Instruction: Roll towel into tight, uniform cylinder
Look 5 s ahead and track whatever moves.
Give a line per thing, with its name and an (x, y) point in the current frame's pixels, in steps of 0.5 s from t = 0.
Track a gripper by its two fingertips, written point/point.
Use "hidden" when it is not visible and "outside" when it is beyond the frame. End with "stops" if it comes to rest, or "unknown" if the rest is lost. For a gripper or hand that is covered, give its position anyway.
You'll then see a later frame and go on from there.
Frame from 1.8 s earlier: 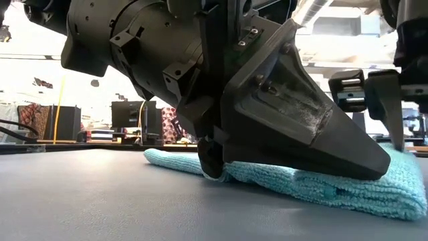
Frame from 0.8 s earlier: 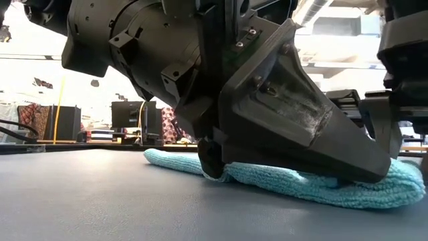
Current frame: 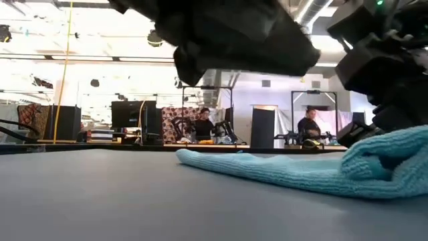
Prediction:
light blue towel: (344, 167) (337, 163) (331, 161) (328, 168) (328, 168) (327, 167) (329, 167) stops
robot's left gripper: (310, 65)/(318, 58) (342, 100)/(364, 83) (342, 116)/(366, 96) (324, 162)/(327, 161) (319, 174)/(319, 174) (319, 177)/(319, 177) (326, 170)/(326, 170) (330, 162)/(330, 162) (338, 149)/(338, 149) (339, 149)/(339, 149) (330, 163)/(330, 163)
robot's right gripper: outside (422, 143)/(420, 144) (379, 149)/(378, 150) (372, 153)/(368, 156) (373, 146)/(362, 157) (342, 120)/(331, 134) (309, 139)/(303, 145) (310, 166)/(304, 170) (308, 169)/(302, 172) (308, 171)/(302, 173) (318, 104)/(310, 111)

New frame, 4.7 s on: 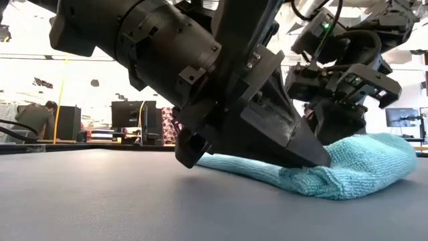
light blue towel: (329, 168) (331, 169) (332, 171) (334, 172) (337, 170) (340, 167) (345, 161) (338, 160) (327, 153) (321, 152) (321, 157)
robot's left gripper: (329, 163)/(329, 163) (333, 164)/(333, 164) (333, 168)/(333, 168) (335, 172)/(335, 172) (333, 176)/(337, 174) (326, 160)/(345, 151) (316, 128)/(333, 119) (303, 141)/(317, 136) (278, 163)/(288, 161) (303, 95)/(313, 90) (292, 134)/(302, 130)
robot's right gripper: (308, 160)/(303, 164) (377, 97)/(357, 105) outside/(403, 147) outside/(391, 169) (410, 193)/(389, 187) outside (408, 145)/(406, 146) (377, 143)/(376, 144) (355, 154)/(355, 155) (347, 159)/(346, 159) (347, 158)/(347, 160)

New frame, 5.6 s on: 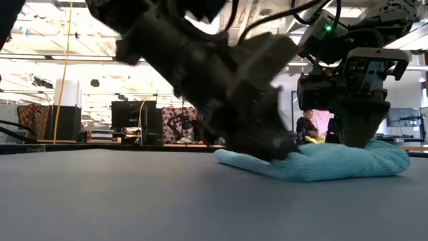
light blue towel: (323, 161) (323, 157) (331, 161) (330, 161) (330, 161) (325, 164) (320, 167) (335, 160) (327, 159) (320, 161) (315, 163)
robot's left gripper: (293, 168)/(300, 167) (293, 182)/(294, 182) (294, 188)/(294, 188) (295, 188)/(295, 188) (299, 183)/(299, 183) (300, 183)/(300, 183) (303, 189)/(303, 189) (285, 139)/(292, 134) (289, 89)/(297, 84) (321, 108)/(332, 100) (286, 180)/(297, 176)
robot's right gripper: (347, 157)/(346, 160) (349, 137)/(348, 141) (346, 133)/(345, 137) (397, 87)/(385, 91) outside/(397, 122) (420, 163)/(373, 149) (396, 174)/(391, 173) (408, 154)/(404, 155) (385, 165)/(382, 166) (379, 167)/(377, 169) (381, 167)/(380, 170)

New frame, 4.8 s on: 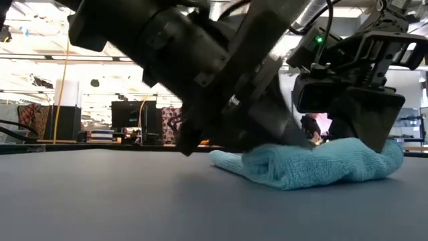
light blue towel: (316, 164) (313, 160) (311, 157) (308, 155) (305, 157) (304, 159) (304, 158) (304, 157) (299, 157) (304, 157) (305, 154)
robot's left gripper: (301, 156)/(312, 151) (291, 172)/(301, 167) (310, 71)/(320, 63) (336, 125)/(347, 122) (317, 155)/(322, 155) (311, 161)/(311, 161) (309, 163)/(309, 163) (314, 162)/(314, 162) (312, 164)/(312, 164) (309, 169)/(309, 169) (307, 144)/(307, 144)
robot's right gripper: (373, 162)/(371, 164) (376, 172)/(375, 174) (374, 176)/(373, 178) (364, 175)/(364, 176) (349, 166)/(349, 173) (355, 144)/(356, 162) (355, 103)/(347, 118) (385, 120)/(357, 118) (387, 177)/(348, 164) (379, 176)/(374, 176) (372, 167)/(369, 169)

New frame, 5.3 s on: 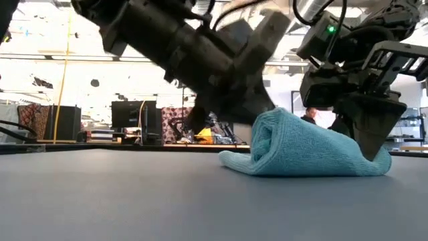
light blue towel: (304, 149) (301, 149) (294, 154) (291, 151) (293, 157) (293, 161) (292, 159) (296, 156) (293, 157) (285, 159) (299, 156)
robot's left gripper: (286, 127)/(287, 126) (285, 133)/(285, 133) (251, 156)/(251, 156) (283, 55)/(283, 55) (299, 133)/(299, 133) (288, 162)/(288, 162) (291, 156)/(291, 156) (295, 148)/(295, 148) (296, 148)/(296, 148) (301, 139)/(301, 139) (276, 139)/(276, 139)
robot's right gripper: (368, 167)/(365, 170) (367, 185)/(366, 187) (345, 175)/(345, 178) (348, 177)/(347, 180) (348, 177)/(347, 180) (338, 162)/(340, 176) (334, 128)/(336, 145) (372, 84)/(349, 97) (372, 134)/(344, 132) (344, 171)/(322, 164) (350, 162)/(348, 162)

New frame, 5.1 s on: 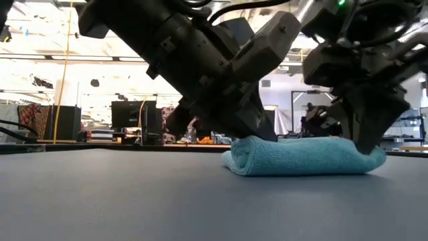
light blue towel: (302, 156) (300, 156) (293, 157) (288, 156) (273, 154) (270, 152) (270, 154) (271, 158) (280, 158) (296, 153) (306, 146)
robot's left gripper: (276, 140)/(276, 140) (269, 156)/(269, 156) (269, 164)/(269, 164) (262, 156)/(262, 156) (261, 157)/(261, 157) (259, 77)/(259, 77) (279, 121)/(295, 115) (244, 172)/(257, 174) (269, 176)/(269, 176) (290, 164)/(290, 164) (311, 121)/(311, 121)
robot's right gripper: (356, 156)/(353, 156) (348, 146)/(347, 148) (347, 174)/(347, 175) (334, 162)/(335, 164) (312, 171)/(313, 172) (316, 181)/(317, 183) (317, 181)/(317, 183) (315, 178)/(316, 180) (314, 141)/(315, 147) (333, 114)/(331, 119) (357, 93)/(348, 95)

